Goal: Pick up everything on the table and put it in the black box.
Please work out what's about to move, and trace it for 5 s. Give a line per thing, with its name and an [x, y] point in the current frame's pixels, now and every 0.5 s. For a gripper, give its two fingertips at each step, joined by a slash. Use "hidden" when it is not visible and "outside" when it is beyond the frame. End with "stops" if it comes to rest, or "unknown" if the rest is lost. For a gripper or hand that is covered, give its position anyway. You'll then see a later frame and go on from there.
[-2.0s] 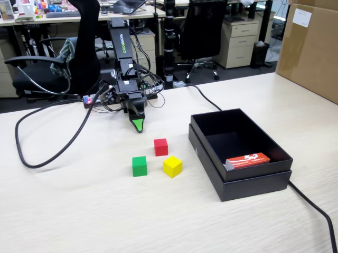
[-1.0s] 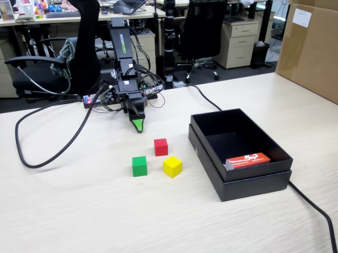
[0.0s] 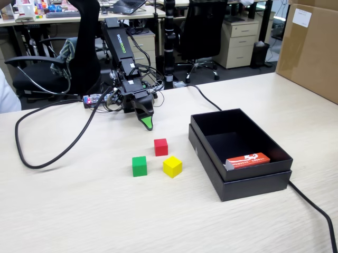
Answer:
red cube: [161, 147] [161, 147] [161, 147] [170, 133] [179, 119] [193, 111] [222, 126] [220, 137] [219, 145] stops
black robot gripper: [150, 130]/[151, 129] [148, 124]/[153, 120] [151, 128]/[157, 132] [162, 122]/[169, 126] [172, 115]/[180, 120] [188, 113]/[198, 117] [217, 123]/[232, 124] [215, 120]/[232, 118] [200, 120]/[217, 118] [144, 135]/[152, 138] [137, 154]/[138, 164]

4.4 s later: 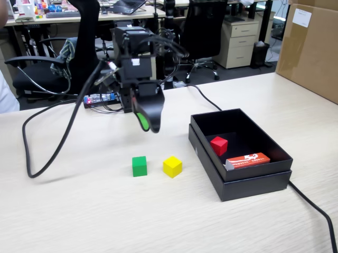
green cube: [139, 166] [139, 166] [139, 166] [149, 152] [185, 129] [229, 122] [232, 134] [233, 141] stops
yellow cube: [172, 167] [172, 167] [172, 167] [172, 167] [172, 167] [172, 167] [172, 167] [172, 167] [172, 167] [172, 166] [181, 153]
black robot gripper: [146, 131]/[156, 132] [137, 152]/[138, 160] [137, 163]/[139, 177] [146, 154]/[149, 165] [181, 132]/[189, 137] [224, 122]/[239, 125] [214, 127]/[230, 129] [193, 128]/[211, 131] [166, 146]/[181, 155] [164, 164]/[177, 177] [177, 154]/[185, 161]

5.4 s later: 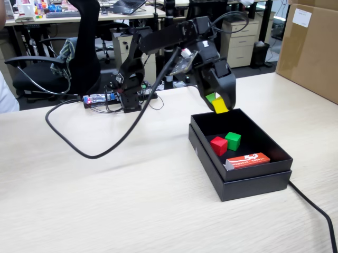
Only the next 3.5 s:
yellow cube: [221, 104] [228, 129] [228, 135] stops
black robot gripper: [215, 105]/[231, 109] [222, 128]/[239, 130] [218, 120]/[239, 116] [202, 103]/[224, 89] [170, 117]/[181, 109] [138, 130]/[138, 129] stops

